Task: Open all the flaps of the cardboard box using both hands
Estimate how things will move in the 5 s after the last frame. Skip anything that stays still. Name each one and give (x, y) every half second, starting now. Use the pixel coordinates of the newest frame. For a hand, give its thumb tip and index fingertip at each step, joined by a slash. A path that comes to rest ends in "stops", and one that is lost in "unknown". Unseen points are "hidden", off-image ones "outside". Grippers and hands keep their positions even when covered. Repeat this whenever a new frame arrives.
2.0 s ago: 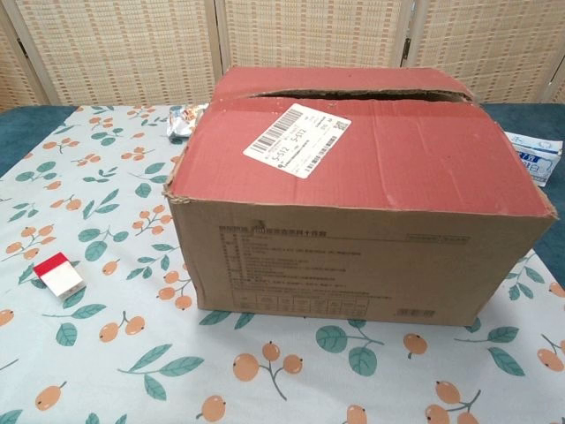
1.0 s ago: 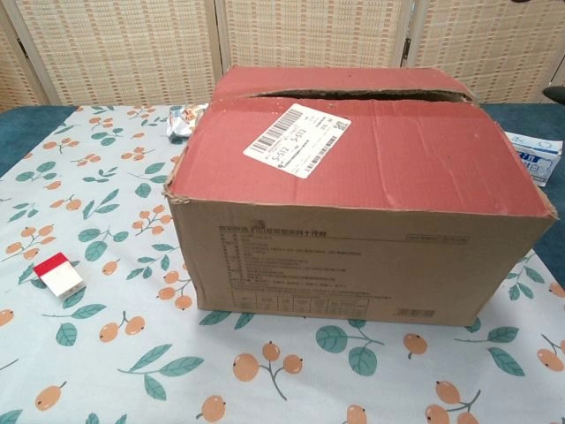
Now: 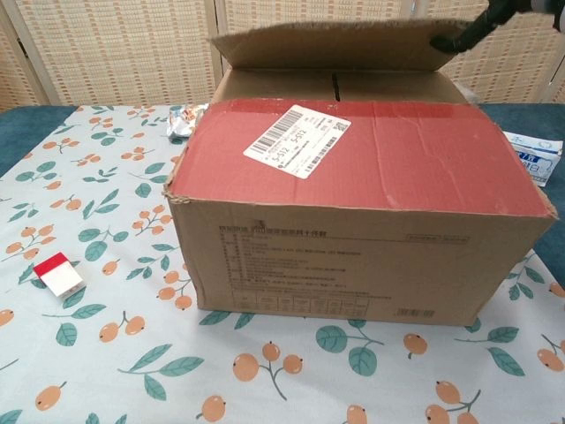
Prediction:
cardboard box with red flaps: (348, 181) (348, 173) (349, 184) (350, 193) (350, 193) (350, 193) (351, 192) (346, 181) (343, 193) (348, 228) (348, 237)
right robot hand: (432, 42)/(418, 0) outside outside (428, 23)/(408, 17) (437, 77)/(412, 60) (432, 103)/(400, 94) (431, 87)/(395, 82) (448, 57)/(404, 52) outside (480, 57)/(484, 17) (336, 77)/(369, 60)

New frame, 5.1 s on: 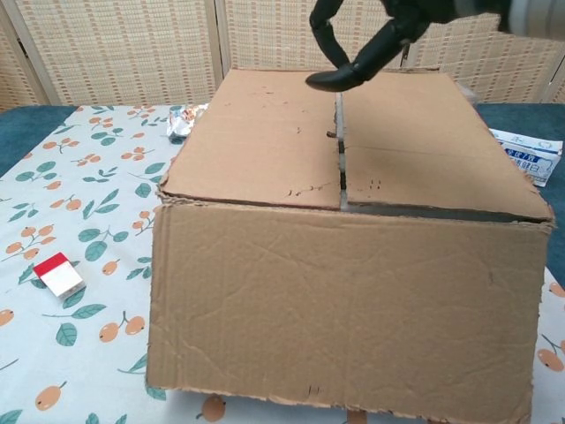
cardboard box with red flaps: (348, 238) (348, 238) (348, 238) (348, 238) (350, 237) (355, 231) (359, 228) (356, 235) (350, 243) stops
right robot hand: (307, 81)/(346, 69) (285, 121)/(329, 94) (295, 141)/(323, 124) (312, 147)/(339, 130) (336, 118)/(363, 103) (445, 55)/(467, 42) (544, 11)/(561, 0) outside outside outside outside
left robot hand: outside outside outside outside outside outside outside outside outside (13, 68)/(92, 95) (197, 16)/(240, 80)

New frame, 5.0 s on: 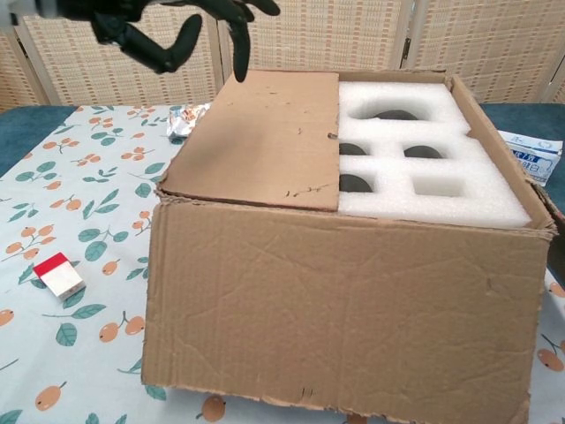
cardboard box with red flaps: (350, 243) (350, 243) (350, 243) (350, 243) (349, 242) (339, 238) (337, 237) (336, 235) (335, 234) (332, 228) (325, 224)
left robot hand: (197, 16)/(240, 80) (284, 47)/(311, 104) (330, 79)/(355, 128) (339, 97)/(359, 148) (330, 98)/(345, 149) (314, 96)/(329, 139) (308, 77)/(324, 121) (297, 42)/(315, 85) (260, 7)/(286, 41) (210, 0)/(235, 6) outside

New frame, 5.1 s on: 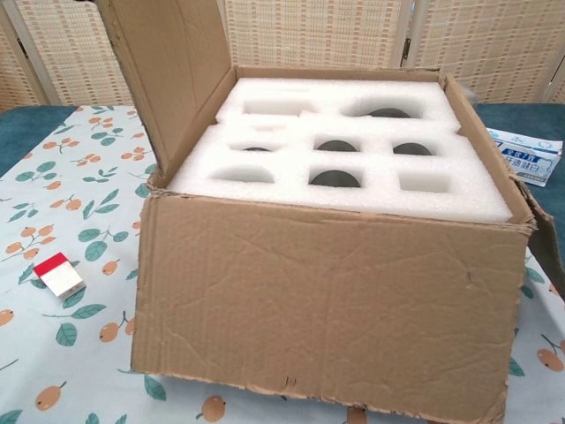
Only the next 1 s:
cardboard box with red flaps: (324, 223) (313, 221) (335, 238)

